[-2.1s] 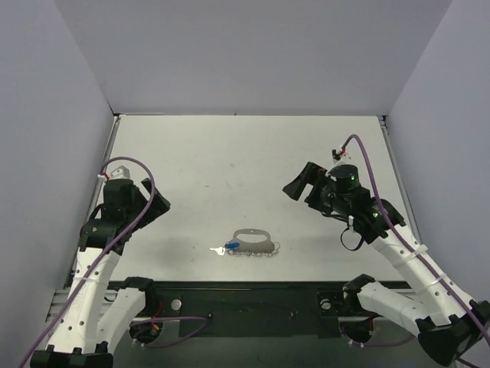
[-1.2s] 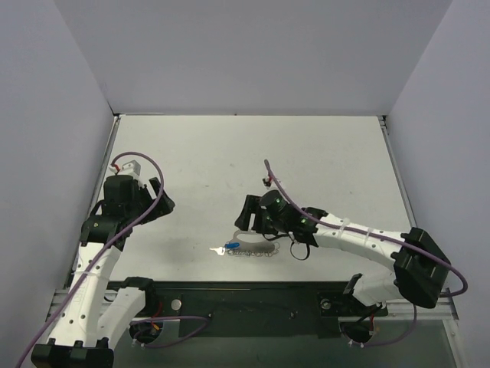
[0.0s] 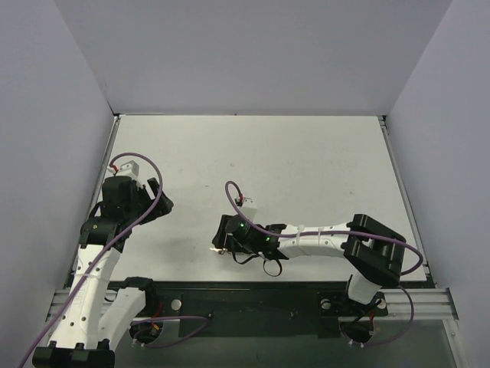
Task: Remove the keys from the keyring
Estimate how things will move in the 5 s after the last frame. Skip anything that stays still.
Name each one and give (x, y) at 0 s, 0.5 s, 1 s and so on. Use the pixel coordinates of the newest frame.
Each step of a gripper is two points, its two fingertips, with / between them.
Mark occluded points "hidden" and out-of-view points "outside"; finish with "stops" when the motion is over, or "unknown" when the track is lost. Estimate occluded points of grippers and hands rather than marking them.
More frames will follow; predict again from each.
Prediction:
silver key: (218, 250) hidden hidden hidden (222, 244) (221, 243) (219, 241) (219, 240) (221, 240) (227, 246) (223, 246)
robot's left gripper: (150, 211)/(171, 203) (149, 211)/(171, 202) (149, 211)/(171, 202) (149, 211)/(171, 202) (149, 210)/(171, 202) (149, 210)/(171, 202) (150, 210)/(171, 202) (150, 210)/(172, 202) (150, 210)/(172, 202) (152, 209)/(174, 202) (165, 214)/(186, 209)
robot's right gripper: (213, 241)/(224, 242) (216, 244)/(226, 245) (217, 244)/(227, 245) (216, 246)/(226, 247) (221, 249)/(230, 250) (220, 245)/(228, 246) (221, 243)/(226, 244) (224, 243)/(225, 243) (226, 242)/(226, 242) (233, 244)/(233, 244) (224, 251)/(224, 251)

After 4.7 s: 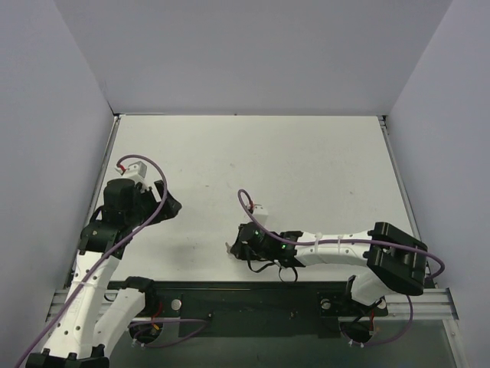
metal keyring plate with rings: hidden hidden (240, 243) (213, 261) (198, 271) (198, 271) (198, 271) (198, 271) (197, 270) (205, 257) hidden
blue key tag: hidden (227, 240) hidden (200, 245) (198, 244) (197, 244) (197, 244) (197, 244) hidden hidden (229, 223)
silver key: (229, 249) (219, 244) (222, 233) (206, 236) (195, 240) (194, 240) hidden hidden hidden hidden (222, 225)
robot's left gripper: (158, 210)/(180, 205) (172, 212)/(191, 211) (176, 211)/(187, 206) (186, 216)/(191, 213) (172, 217)/(188, 213) (148, 223)/(171, 216) (146, 221)/(168, 214) (144, 221)/(167, 213) (144, 221)/(167, 213) (148, 220)/(170, 213) (166, 203)/(182, 205)
robot's right gripper: (231, 250)/(231, 250) (222, 245)/(222, 245) (223, 231)/(223, 231) (223, 218)/(223, 218) (233, 213)/(240, 214) (210, 242)/(228, 240) (189, 238)/(204, 236) (187, 242)/(199, 241) (195, 243)/(195, 243) (211, 241)/(211, 241) (231, 226)/(231, 226)

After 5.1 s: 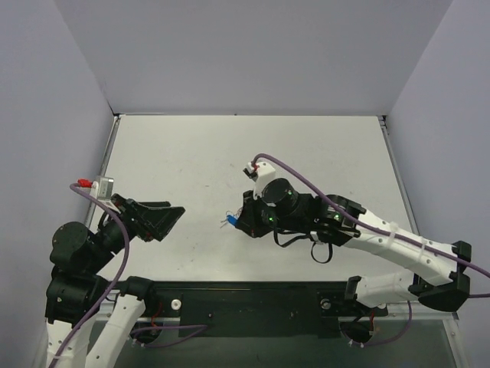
metal keyring plate with rings: hidden hidden (274, 220) (271, 229) (272, 231) (273, 236) (277, 229) (272, 231) (266, 238) (270, 228) (270, 228)
blue key tag: (233, 221) (261, 209) (284, 200) (287, 203) (289, 206) (288, 209) (286, 211) (284, 212) (282, 213) (279, 213) (276, 212)
silver key: (225, 223) (254, 207) (273, 201) (273, 204) (275, 208) (274, 214) (274, 214) (270, 213) (268, 213) stops
robot's left gripper: (169, 202)/(184, 206) (178, 191)/(188, 199) (237, 205)/(255, 223) (245, 208)/(263, 234) (238, 201)/(255, 232) (253, 205)/(268, 238) (263, 205)/(277, 231) (267, 202)/(278, 220) (265, 202)/(276, 219) (266, 206)/(271, 214) (267, 209)/(270, 213)
robot's right gripper: (235, 225)/(235, 225) (267, 213)/(267, 213) (286, 205)/(286, 205) (291, 206)/(291, 206) (291, 212)/(291, 212) (290, 214)/(290, 214) (287, 217)/(287, 217) (285, 218)/(285, 218) stops

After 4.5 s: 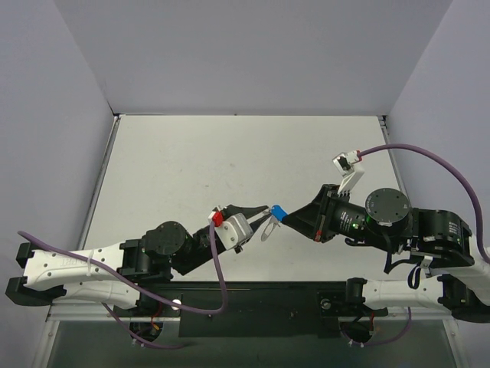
metal keyring plate with rings: (270, 228) (270, 228) (269, 228) (268, 235) (264, 249) (258, 248) (257, 258) (257, 267) (259, 273) (260, 277) (263, 276)
blue key tag: (279, 213) (276, 212) (272, 211) (270, 214) (268, 226) (260, 228) (259, 235) (261, 244) (260, 248) (262, 253) (268, 258)
silver key: (266, 212) (265, 213) (264, 214) (264, 218) (261, 229) (254, 234) hidden (245, 255) (244, 257) stops
robot's left gripper: (266, 206)/(271, 214) (268, 209)/(270, 213) (269, 211)/(269, 211) (268, 218)/(268, 218) (262, 232)/(262, 232) (253, 230)/(253, 230) (254, 237)/(254, 237) (256, 243)/(256, 243) (254, 251)/(254, 251) stops
robot's right gripper: (283, 219)/(283, 219) (283, 219)/(283, 219) (285, 218)/(285, 218) (295, 223)/(306, 218) (282, 232)/(293, 223) (276, 217)/(290, 213) (282, 229)/(293, 219) (271, 238)/(277, 223) (259, 254)/(260, 240) (255, 254)/(255, 249) (254, 251)/(254, 251)

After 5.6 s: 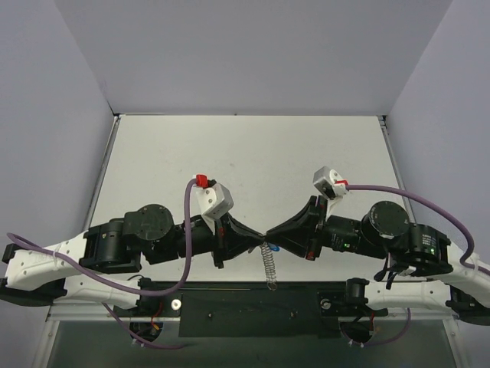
metal keyring plate with rings: (269, 268) (276, 239) (284, 251) (264, 260) (255, 273) (262, 276) (265, 277) (263, 276) (260, 274) (265, 268) (265, 260)
blue key tag: (273, 246) hidden hidden hidden hidden hidden hidden hidden (283, 263) hidden hidden
silver key: (253, 248) (270, 235) (268, 243) hidden (245, 268) (247, 267) (250, 266) (252, 265) (255, 265) (254, 257) (255, 248)
robot's left gripper: (263, 239)/(263, 239) (278, 222)/(278, 222) (276, 231)/(276, 231) (264, 246)/(264, 246) (262, 260)/(262, 260) (261, 261)/(261, 261) (262, 258)/(262, 258) (267, 255)/(267, 255) (267, 260)/(267, 260) (263, 256)/(263, 256) (264, 240)/(264, 240)
robot's right gripper: (263, 234)/(263, 234) (265, 206)/(265, 206) (268, 217)/(270, 213) (296, 230)/(300, 210) (264, 254)/(265, 237) (267, 256)/(267, 244) (263, 255)/(263, 255) (268, 255)/(268, 255) (270, 258)/(270, 258) (280, 258)/(284, 237) (264, 231)/(267, 218)

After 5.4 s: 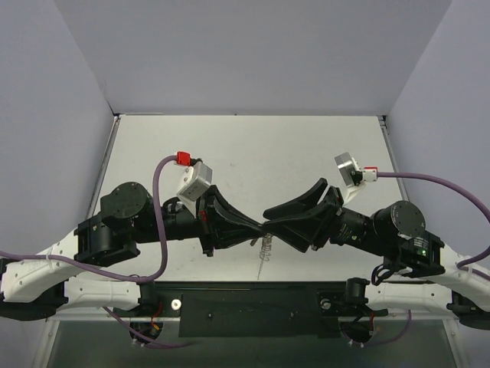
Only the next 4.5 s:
metal keyring plate with rings: (265, 254) (264, 248) (265, 258) (267, 266) (264, 274) (263, 263) (267, 250) (271, 251) (277, 247) (270, 253)
blue key tag: hidden (272, 232) (274, 240) (277, 248) (271, 249) (270, 248) (281, 230) (272, 213) (275, 220) (281, 235)
silver key: (255, 240) (247, 240) (253, 241) (251, 250) (248, 256) (249, 252) (259, 238) (260, 227) (258, 228) (257, 238)
robot's left gripper: (265, 231)/(265, 231) (265, 226)/(265, 226) (263, 231)/(263, 231) (262, 242)/(262, 242) (261, 253)/(261, 253) (261, 244)/(261, 244) (269, 228)/(269, 228) (267, 216)/(267, 216) (266, 214)/(266, 214) (268, 228)/(268, 228)
robot's right gripper: (262, 223)/(262, 215) (263, 219)/(263, 218) (265, 226)/(265, 226) (264, 238)/(264, 238) (264, 250)/(264, 250) (293, 242)/(295, 219) (277, 219)/(278, 206) (269, 210)/(269, 205) (269, 211)/(269, 211) (271, 226)/(271, 226)

